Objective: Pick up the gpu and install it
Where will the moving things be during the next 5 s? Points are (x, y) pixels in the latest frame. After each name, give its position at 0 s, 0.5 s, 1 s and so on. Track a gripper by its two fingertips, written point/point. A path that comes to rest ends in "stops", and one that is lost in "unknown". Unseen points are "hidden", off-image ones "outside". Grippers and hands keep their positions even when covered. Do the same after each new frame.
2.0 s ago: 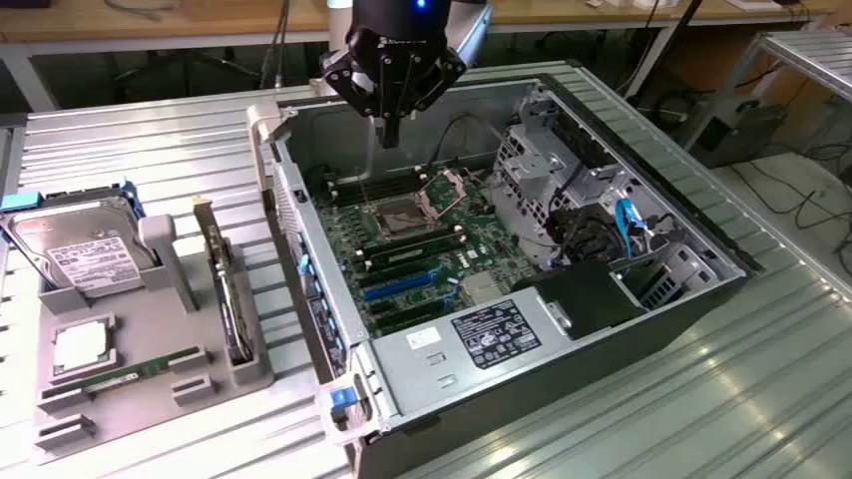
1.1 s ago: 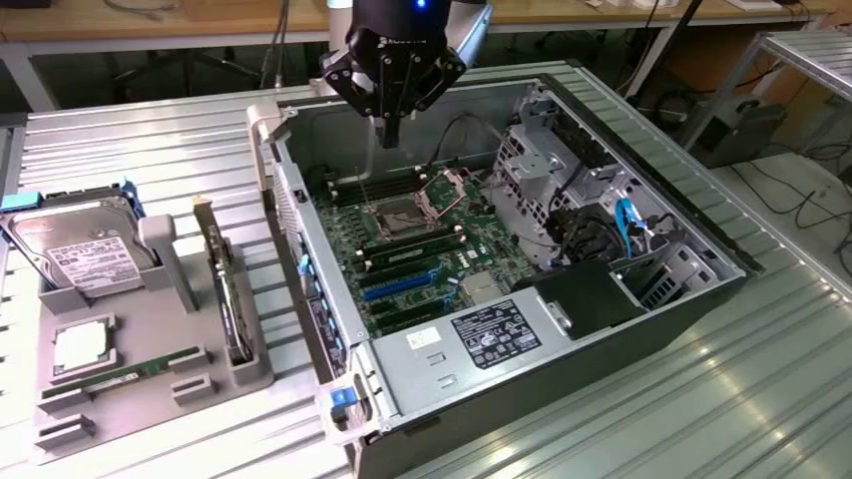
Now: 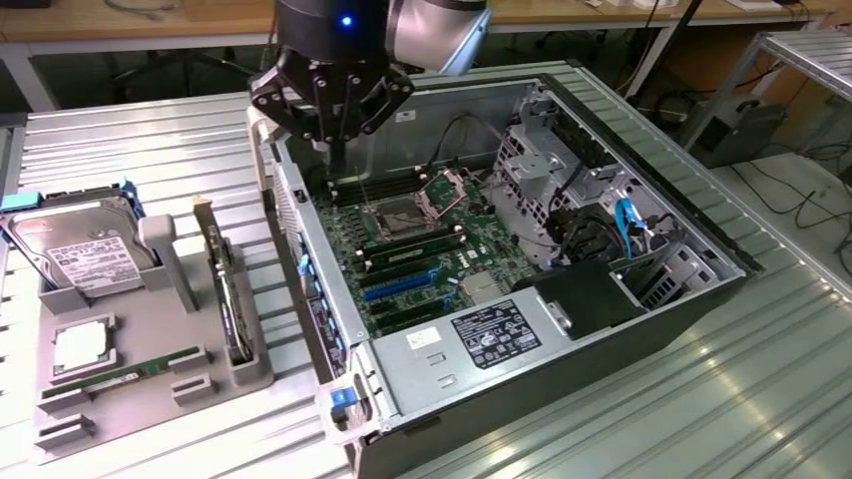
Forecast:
gripper: (415, 162)/(414, 162) (384, 170)/(384, 170) (353, 181)/(352, 181) (328, 192)/(327, 192) (309, 203)/(309, 203) (295, 212)/(295, 212) (295, 212)/(294, 212) (295, 212)/(294, 212) (296, 212)/(294, 212) (310, 215)/(281, 217) (309, 226)/(281, 229)

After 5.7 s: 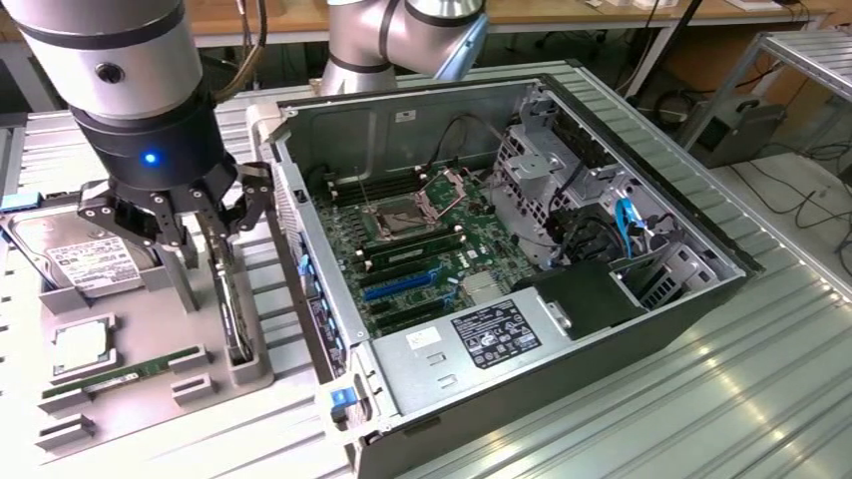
gripper: (309, 237)/(282, 239) (308, 244)/(282, 246) (308, 252)/(281, 254) (308, 259)/(282, 262) (309, 263)/(283, 266) (310, 267)/(285, 270) (311, 272)/(287, 275) (312, 277)/(288, 280) stops

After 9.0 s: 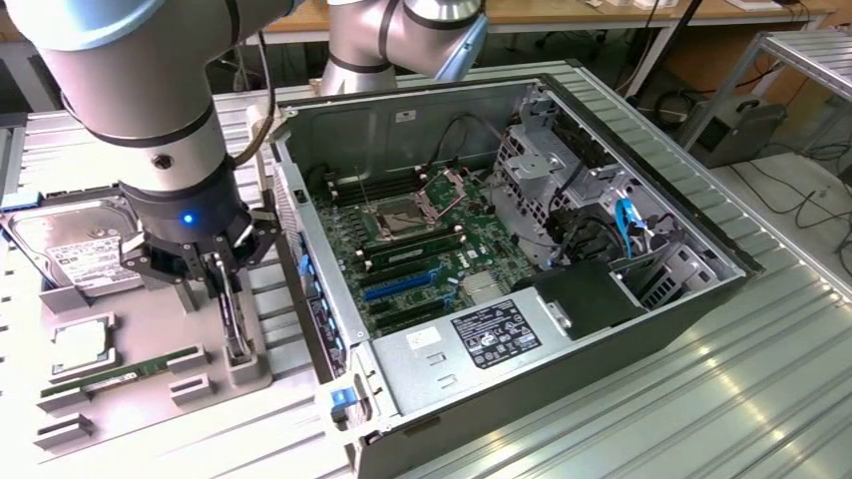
graphics card: (226, 290) (224, 281) (221, 270) (217, 256) (214, 241) (213, 223) (217, 200) (238, 175) (262, 159) (291, 157) (321, 155)
gripper: (312, 268)/(297, 271) (311, 260)/(295, 262) (309, 246)/(293, 248) (307, 228)/(290, 230) (306, 210)/(288, 212) (308, 193)/(290, 195) (317, 173)/(298, 176) (333, 151)/(313, 153) (361, 134)/(341, 135) (387, 129)/(368, 130) (414, 127)/(395, 128)

